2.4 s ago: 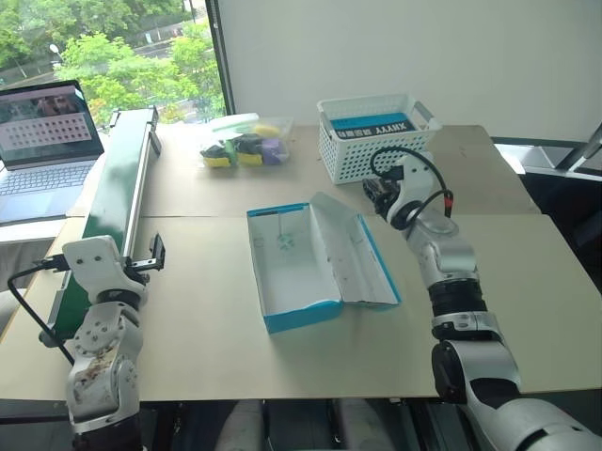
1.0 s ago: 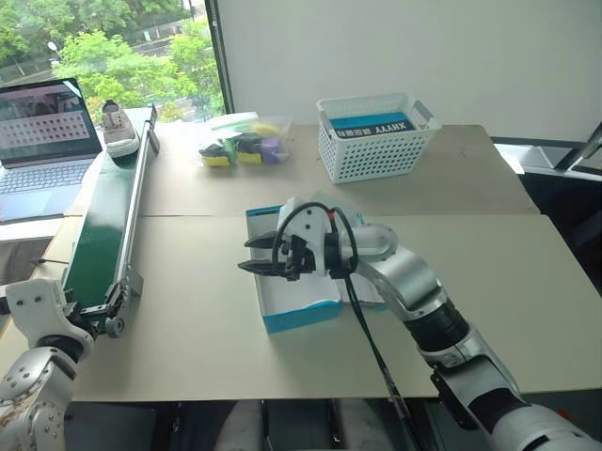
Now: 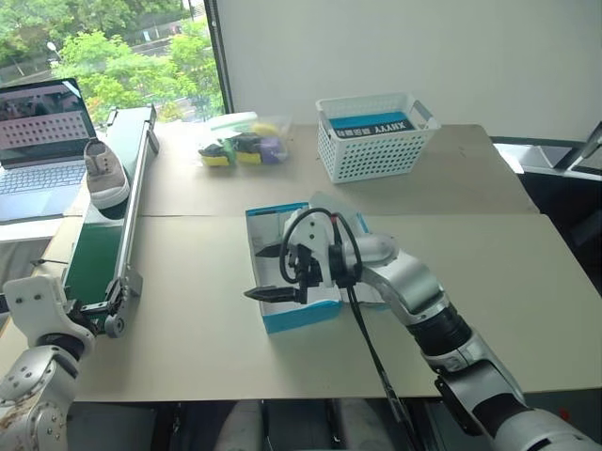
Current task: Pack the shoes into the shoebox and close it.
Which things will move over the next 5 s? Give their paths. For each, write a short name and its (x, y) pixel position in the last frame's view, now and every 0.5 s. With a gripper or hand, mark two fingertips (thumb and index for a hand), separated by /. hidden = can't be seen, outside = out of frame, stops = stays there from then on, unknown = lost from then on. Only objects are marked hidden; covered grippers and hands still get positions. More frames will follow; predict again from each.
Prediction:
grey sneaker with white sole: (106, 176) (98, 205) (89, 235) (81, 265) (69, 267) (67, 267) (123, 241) (193, 210) (237, 191) (245, 190) (249, 191)
left gripper: (55, 281)/(119, 277) (55, 282)/(117, 280) (55, 284)/(113, 284) (56, 286)/(110, 288) (54, 276)/(101, 281) (54, 272)/(100, 276) (113, 256)/(153, 257) (185, 237)/(219, 234) (230, 225)/(260, 220) (235, 225)/(265, 221) (238, 226)/(269, 224)
right gripper: (255, 255)/(244, 293) (256, 255)/(245, 294) (257, 255)/(245, 293) (258, 255)/(245, 292) (260, 248)/(246, 284) (262, 242)/(247, 277) (260, 221)/(245, 235) (257, 198)/(242, 185) (256, 185)/(241, 158) (266, 194)/(249, 170) (262, 195)/(247, 179)

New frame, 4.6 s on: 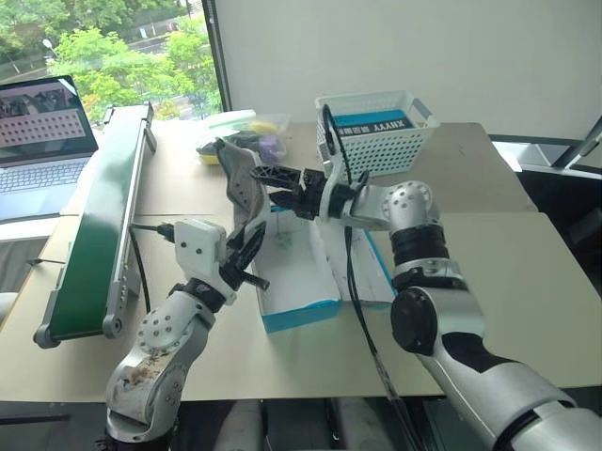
grey sneaker with white sole: (246, 190) (250, 191) (252, 194) (276, 222) (300, 250) (306, 244) (293, 249) stops
grey sneaker with white sole: hidden hidden hidden hidden hidden hidden hidden hidden (57, 110) (118, 122) (113, 140)
left gripper: (236, 225)/(266, 222) (238, 227)/(270, 225) (240, 228)/(273, 227) (234, 234)/(264, 241) (229, 240)/(256, 256) (230, 239)/(260, 254) (226, 237)/(256, 251) (76, 249)/(136, 245) (49, 268)/(110, 264) (48, 268)/(110, 266) (51, 272)/(112, 271)
right gripper: (268, 195)/(250, 172) (260, 195)/(247, 180) (254, 195)/(243, 187) (276, 223)/(267, 216) (297, 250)/(292, 244) (301, 244)/(295, 238) (288, 220)/(278, 212) (266, 175)/(245, 195) (253, 238)/(236, 274) stops
human hand: outside outside outside outside outside outside outside outside (41, 124)/(38, 102) (72, 115)/(78, 103) outside

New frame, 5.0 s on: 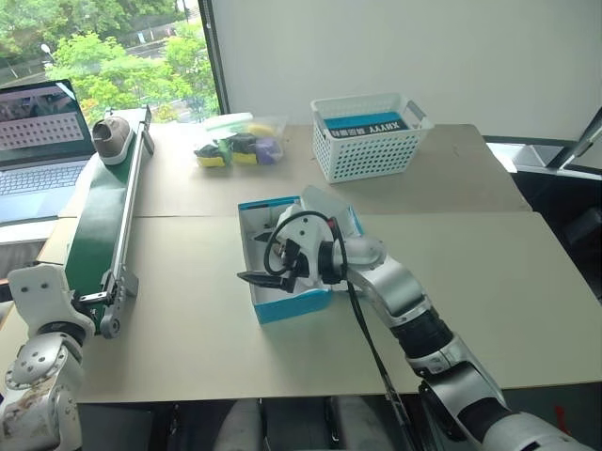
grey sneaker with white sole: (113, 140) (106, 163) (99, 188) (93, 217) (88, 246) (97, 252) (139, 208) (189, 204) (211, 206) (234, 209) (245, 218)
left gripper: (51, 272)/(112, 271) (52, 278)/(113, 277) (41, 276)/(104, 277) (48, 273)/(107, 276) (54, 270)/(109, 276) (72, 261)/(121, 270) (118, 225)/(164, 226) (165, 224)/(210, 225) (188, 226)/(231, 228) (211, 228)/(252, 231) (214, 241)/(253, 252)
right gripper: (254, 239)/(237, 274) (255, 239)/(238, 274) (256, 239)/(238, 273) (257, 239)/(238, 273) (258, 239)/(239, 273) (259, 238)/(238, 270) (261, 228)/(236, 257) (259, 220)/(239, 232) (261, 212)/(248, 214) (263, 204)/(257, 195) (270, 207)/(264, 200)

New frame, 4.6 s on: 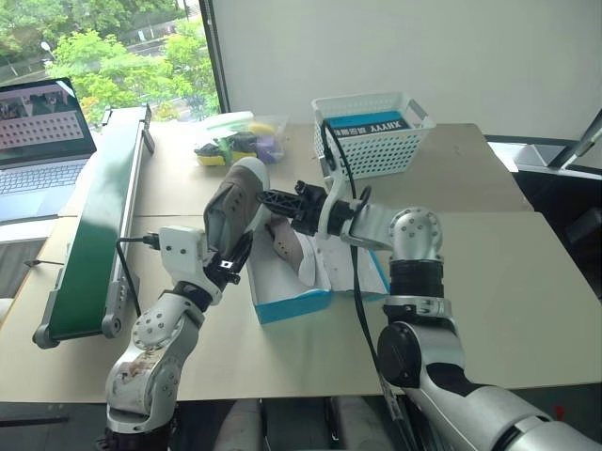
grey sneaker with white sole: (234, 209) (248, 220) (262, 232) (270, 251) (272, 260) (274, 269) (280, 269) (277, 269) (275, 269) (273, 269) hidden
blue shoebox with hinged lid: (308, 256) (308, 256) (308, 256) (308, 256) (308, 256) (308, 256) (308, 256) (308, 256) (309, 252) (291, 240) (277, 254)
left gripper: (211, 228)/(252, 231) (215, 245)/(253, 257) (218, 261)/(254, 283) (223, 268)/(258, 294) (225, 270)/(261, 296) (228, 272)/(263, 299) (228, 266)/(261, 297) (230, 262)/(261, 295) (238, 260)/(267, 294) (232, 261)/(262, 294) (205, 279)/(240, 306)
right gripper: (263, 204)/(257, 195) (272, 208)/(266, 201) (280, 212)/(275, 206) (275, 216)/(269, 211) (261, 200)/(255, 196) (246, 183)/(242, 180) (329, 262)/(324, 260) (362, 314)/(357, 317) (377, 274)/(372, 278) (350, 209)/(343, 213) (285, 233)/(281, 236)

